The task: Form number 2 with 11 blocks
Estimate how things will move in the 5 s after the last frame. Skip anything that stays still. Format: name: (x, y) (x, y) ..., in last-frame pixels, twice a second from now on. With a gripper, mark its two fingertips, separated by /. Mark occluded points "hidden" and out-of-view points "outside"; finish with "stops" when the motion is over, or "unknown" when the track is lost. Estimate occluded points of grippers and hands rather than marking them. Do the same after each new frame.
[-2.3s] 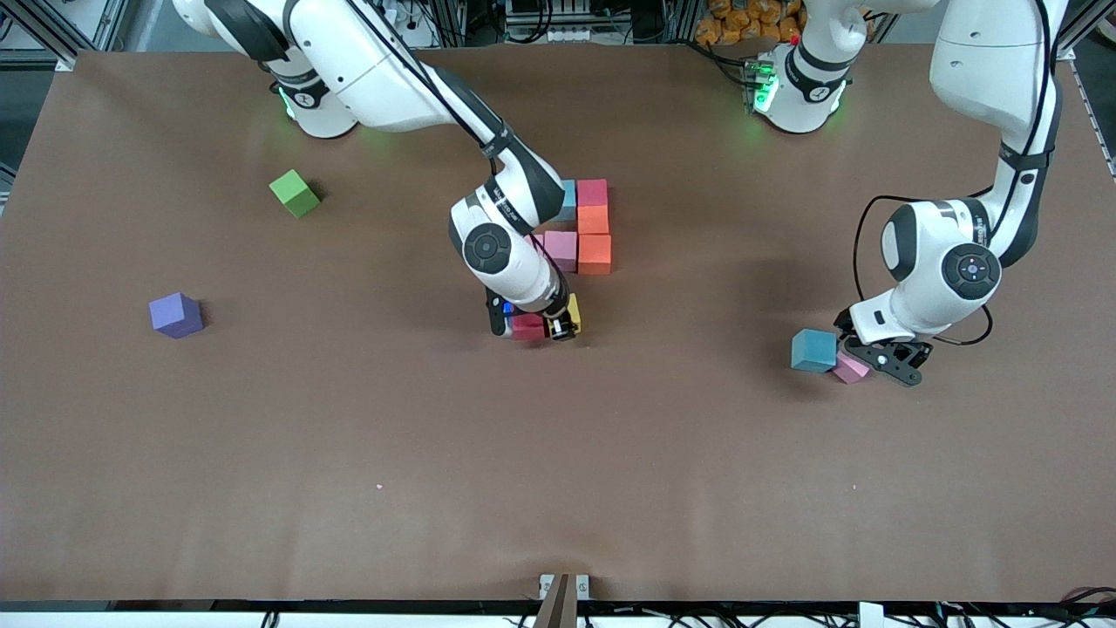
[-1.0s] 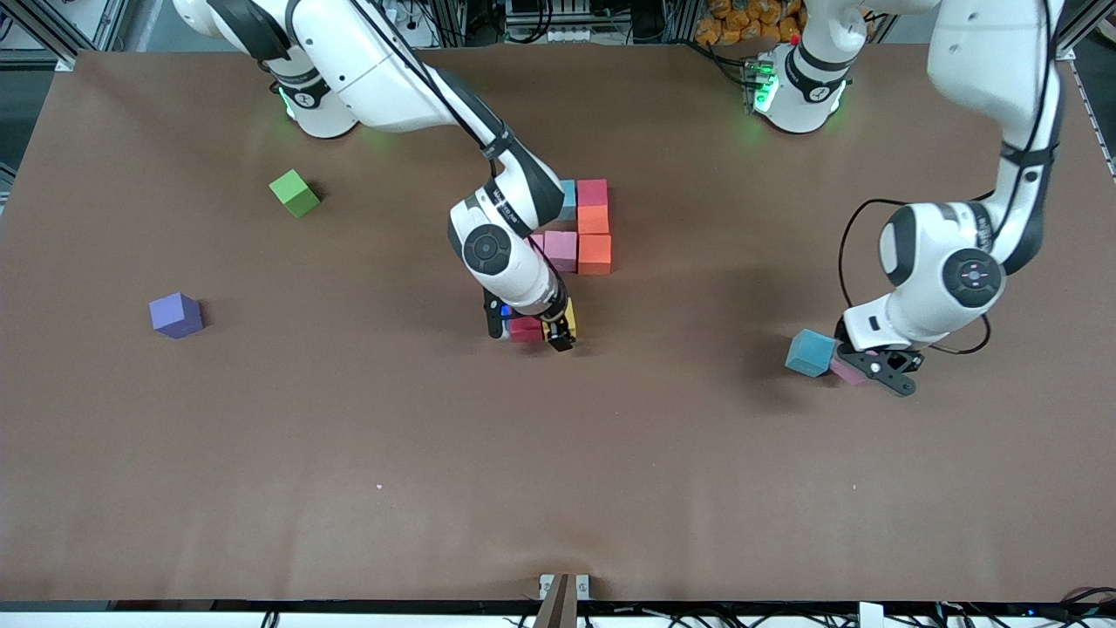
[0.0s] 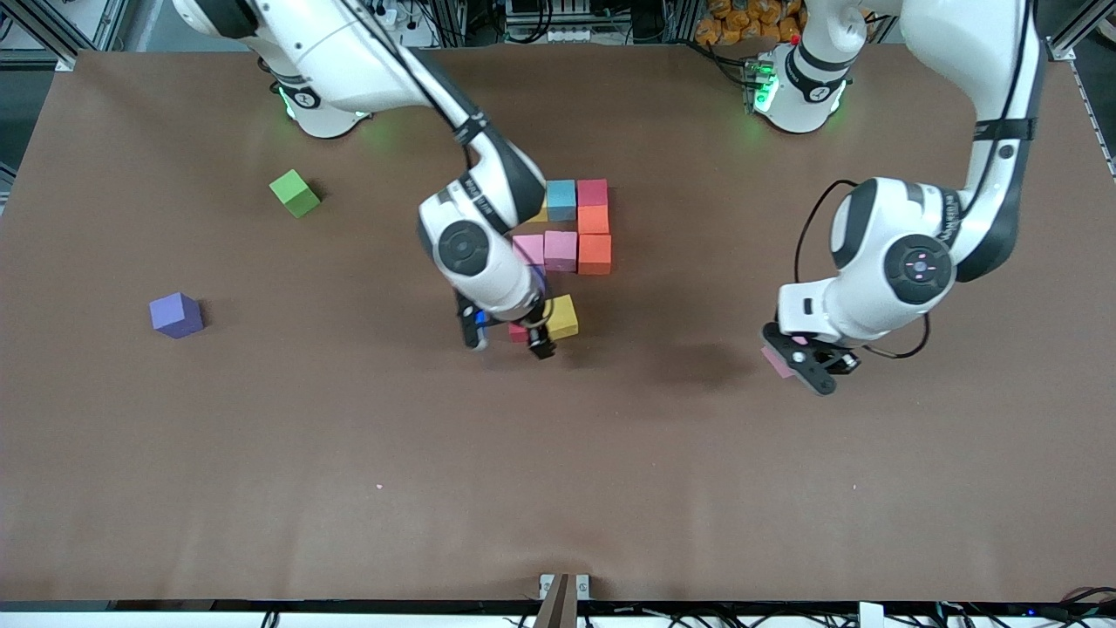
pink block: (783, 358) (732, 350) (687, 340) (642, 330) (616, 324) (608, 321) (602, 319) (597, 319) stops
robot's left gripper: (785, 338)/(808, 360) (724, 342)/(741, 366) (668, 326)/(678, 351) (639, 318)/(642, 342) (617, 311)/(618, 335) (607, 306)/(606, 329) (604, 306)/(604, 329) (599, 306)/(599, 330) stops
robot's right gripper: (539, 302)/(551, 346) (427, 346)/(445, 391) (316, 357)/(351, 391) (230, 326)/(279, 336) (185, 289)/(243, 285) (124, 273)/(190, 267) (72, 225)/(145, 219) (65, 221)/(139, 215) (72, 218)/(145, 212) stops

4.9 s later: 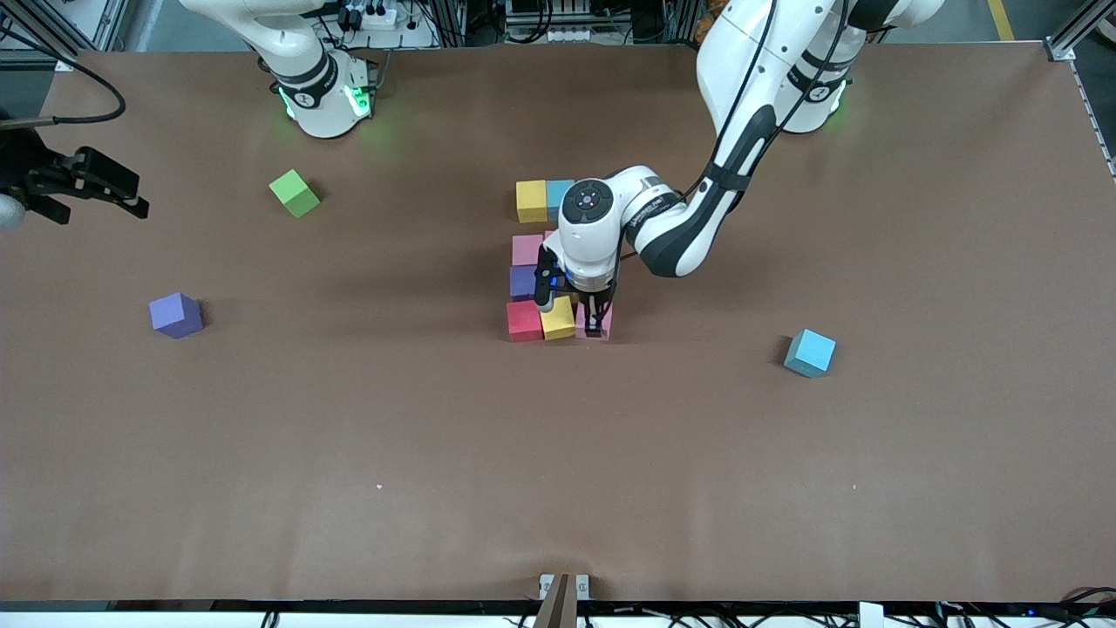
robot's left gripper: (595, 309)/(595, 332) (593, 309)/(597, 349) (596, 308)/(604, 349) (603, 290)/(617, 333) (672, 292)/(707, 337) (758, 270)/(813, 309) (836, 259)/(905, 286) (898, 232)/(973, 248) (941, 233)/(1018, 243) (942, 224)/(1019, 234) (951, 222)/(1028, 225)

